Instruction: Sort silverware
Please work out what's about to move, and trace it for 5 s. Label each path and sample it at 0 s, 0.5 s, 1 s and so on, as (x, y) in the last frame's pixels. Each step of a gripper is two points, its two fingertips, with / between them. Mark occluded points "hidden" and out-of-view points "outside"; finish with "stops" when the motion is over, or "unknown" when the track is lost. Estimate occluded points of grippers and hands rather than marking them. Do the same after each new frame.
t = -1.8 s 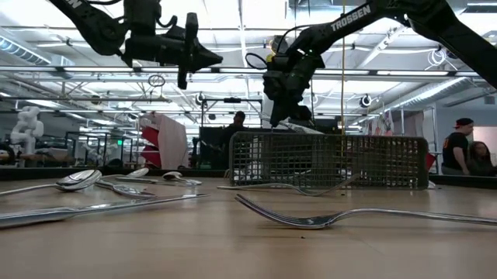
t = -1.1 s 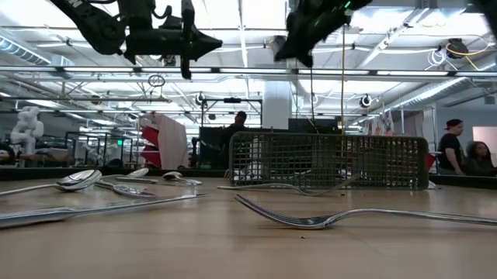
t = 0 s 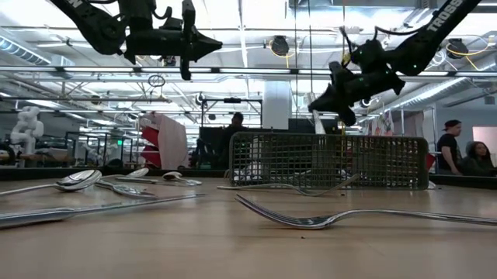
grey cutlery basket: (328, 160) (328, 160) (329, 160) (329, 160) (331, 161) (332, 161) (335, 161) (340, 161) (345, 161) (346, 161) (332, 160)
silver table knife: (319, 127) (335, 140) (344, 153) (349, 160) (345, 171) (342, 178) (342, 178) (342, 178) (342, 178) (342, 178) (329, 178)
robot's left gripper: (222, 43)/(222, 42) (222, 47)/(222, 46) (221, 48)/(221, 48) (221, 49)/(221, 48) stops
robot's right gripper: (308, 108)/(308, 108) (316, 123)/(316, 123) (320, 141)/(320, 144) (322, 140)/(325, 151) (328, 148)/(332, 160) (308, 114)/(310, 124) (325, 116)/(323, 127) (331, 137)/(326, 150) (344, 142)/(341, 147) (344, 148)/(343, 149) (329, 136)/(329, 137)

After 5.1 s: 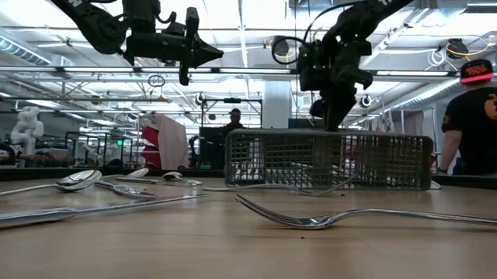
grey cutlery basket: (328, 160) (319, 160) (310, 160) (303, 159) (305, 159) (307, 159) (308, 158) (308, 158) (308, 158) (305, 153) (303, 148)
silver table knife: (326, 178) (314, 179) (301, 179) (291, 180) (291, 180) (291, 180) (291, 180) (291, 180) (291, 180) hidden hidden
robot's left gripper: (223, 52)/(223, 51) (228, 53)/(228, 52) (252, 60)/(252, 59) (246, 101)/(246, 100) (246, 108)/(245, 101) (241, 128)/(241, 118) (244, 139)/(244, 133) (246, 132)/(246, 131) (246, 131)/(246, 130) (245, 120)/(245, 120) (250, 112)/(249, 111)
robot's right gripper: (327, 136)/(327, 137) (311, 135)/(310, 135) (307, 135)/(307, 135) (308, 134)/(307, 134) (308, 134)/(307, 134) (308, 134)/(307, 134) (307, 134)/(307, 134) (305, 133)/(305, 133) (306, 133)/(305, 133) (305, 123)/(304, 122) (308, 113)/(308, 113)

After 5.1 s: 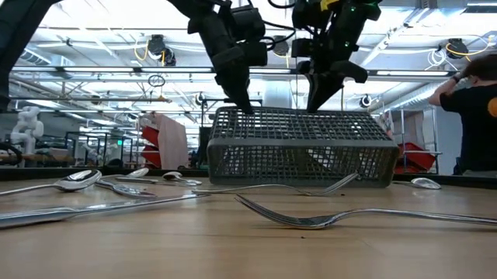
grey cutlery basket: (302, 147) (300, 144) (285, 132) (283, 134) (281, 142) stops
robot's left gripper: (249, 111)/(249, 110) (246, 104)/(246, 104) (245, 95)/(245, 95) (249, 93)/(249, 93) (245, 97)/(244, 97) (252, 43)/(253, 41) (228, 60)/(230, 60) (234, 108)/(236, 105) (227, 104)/(229, 101) stops
robot's right gripper: (309, 113)/(308, 113) (312, 110)/(312, 110) (314, 107)/(314, 107) (324, 124)/(324, 124) (325, 125)/(325, 125) (318, 79)/(309, 81) (318, 45)/(315, 47) (318, 58)/(317, 57) (280, 91)/(278, 90) (284, 95)/(281, 97) (285, 110)/(284, 110)

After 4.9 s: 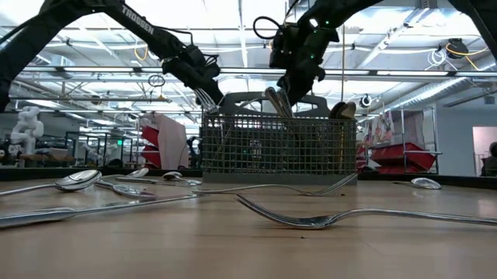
grey cutlery basket: (280, 143) (293, 136) (306, 129) (310, 130) (300, 139) (299, 142) (304, 140) (293, 145) (280, 145) stops
silver table knife: hidden hidden hidden (289, 181) hidden hidden (276, 180) (270, 181) (264, 183) stops
robot's left gripper: (226, 103)/(228, 101) (226, 104)/(228, 102) (226, 104)/(228, 102) (226, 104)/(228, 102) (224, 107)/(225, 104) (222, 109)/(224, 105) (222, 108)/(224, 105) (221, 110)/(223, 106) (219, 111)/(221, 108) stops
robot's right gripper: (283, 110)/(283, 110) (290, 95)/(290, 95) (293, 85)/(293, 85) (311, 98)/(311, 98) (302, 112)/(302, 112) (291, 96)/(291, 96) (305, 101)/(305, 102) (297, 120)/(297, 120) (281, 119)/(281, 119) (278, 114)/(278, 114) (276, 112)/(276, 112)

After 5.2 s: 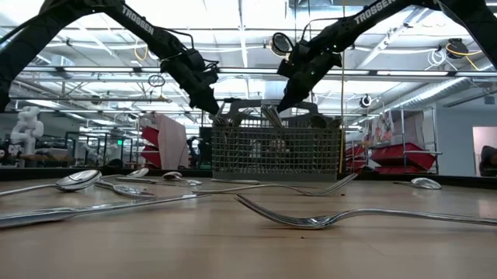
silver table knife: (264, 183) (264, 183) (264, 183) (264, 183) (264, 183) (264, 183) (264, 183) (264, 183) (266, 184) (270, 185) (279, 186)
robot's left gripper: (218, 112)/(220, 110) (218, 112)/(220, 110) (217, 95)/(219, 93) (213, 44)/(208, 36) (227, 107)/(224, 102) (227, 150)/(225, 149) (227, 150)/(227, 153) (243, 144)/(243, 144) (234, 179)/(234, 179) (230, 185)/(230, 185) (236, 189)/(236, 189)
robot's right gripper: (275, 110)/(275, 111) (276, 112)/(276, 113) (274, 66)/(275, 68) (312, 65)/(307, 75) (331, 85)/(328, 97) (321, 87)/(320, 101) (323, 89)/(322, 102) (324, 91)/(323, 104) (325, 89)/(323, 102) (330, 86)/(327, 101) (332, 120)/(329, 129)

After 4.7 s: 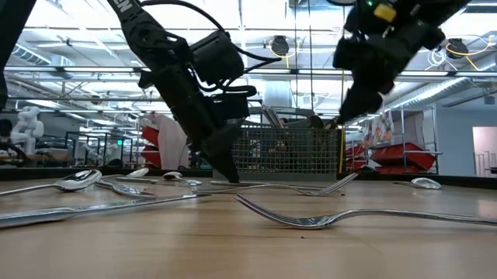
silver table knife: (271, 186) (285, 187) (290, 187) (294, 187) (300, 187) (307, 187) (311, 186) (311, 186) (314, 186) stops
robot's left gripper: (234, 184)/(234, 184) (243, 193)/(243, 193) (248, 192)/(248, 192) (249, 191)/(249, 191) (252, 183)/(252, 183) (257, 93)/(257, 93) (267, 124)/(267, 124) (255, 168)/(255, 168) (249, 176)/(249, 176) (251, 191)/(251, 191) (249, 193)/(249, 193)
robot's right gripper: (340, 112)/(338, 122) (322, 130)/(318, 137) (302, 167)/(299, 170) (283, 204)/(284, 200) (293, 208)/(294, 207) (304, 180)/(304, 180) (316, 147)/(316, 147) (346, 126)/(346, 126) (348, 132)/(348, 132) (355, 140)/(355, 140) (375, 193)/(367, 184)

